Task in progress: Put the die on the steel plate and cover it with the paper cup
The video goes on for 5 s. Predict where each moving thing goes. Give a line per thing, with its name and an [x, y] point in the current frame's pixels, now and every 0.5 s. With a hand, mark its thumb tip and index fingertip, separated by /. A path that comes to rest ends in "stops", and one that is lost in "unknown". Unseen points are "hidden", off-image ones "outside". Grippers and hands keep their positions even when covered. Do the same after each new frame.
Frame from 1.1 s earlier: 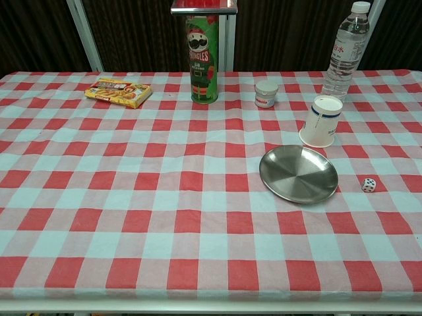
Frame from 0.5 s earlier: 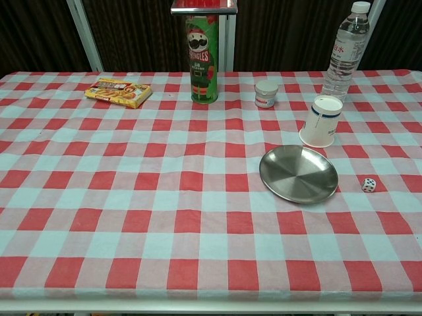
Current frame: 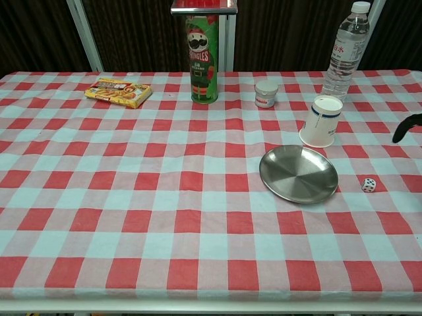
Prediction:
white die with black pips: [369, 185] [368, 185] [364, 180] [338, 163] [300, 169] [293, 174] [293, 174] [293, 174] [293, 174] [293, 174] hidden
white paper cup with blue stripe: [321, 122] [321, 122] [321, 122] [321, 122] [321, 122] [321, 122] [321, 122] [321, 121] [319, 129] [311, 146] [296, 154]
black and silver robot hand: [421, 170]/[394, 141] [379, 195]/[360, 172] [368, 187]/[358, 176] [342, 170]/[331, 160] [318, 159]/[295, 118] [348, 127]/[332, 87] [349, 118]/[343, 84] [326, 123]/[320, 91] [320, 129]/[309, 111] [316, 149]/[298, 128] [301, 158]/[283, 136]

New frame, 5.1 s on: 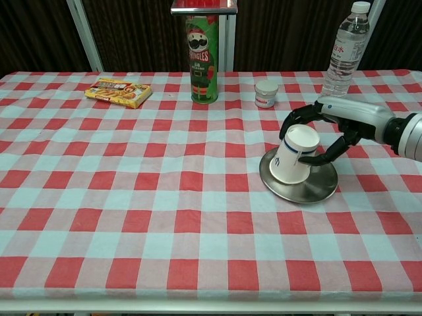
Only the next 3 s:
white paper cup with blue stripe: [294, 155] [297, 150] [296, 148] [298, 153] [298, 152] [312, 127] [330, 125]
black and silver robot hand: [299, 159]/[281, 138] [301, 155]/[284, 133] [301, 153]/[284, 132] [302, 158]/[284, 137] [304, 157]/[285, 135] [316, 130]/[300, 101] [332, 124]/[318, 81]

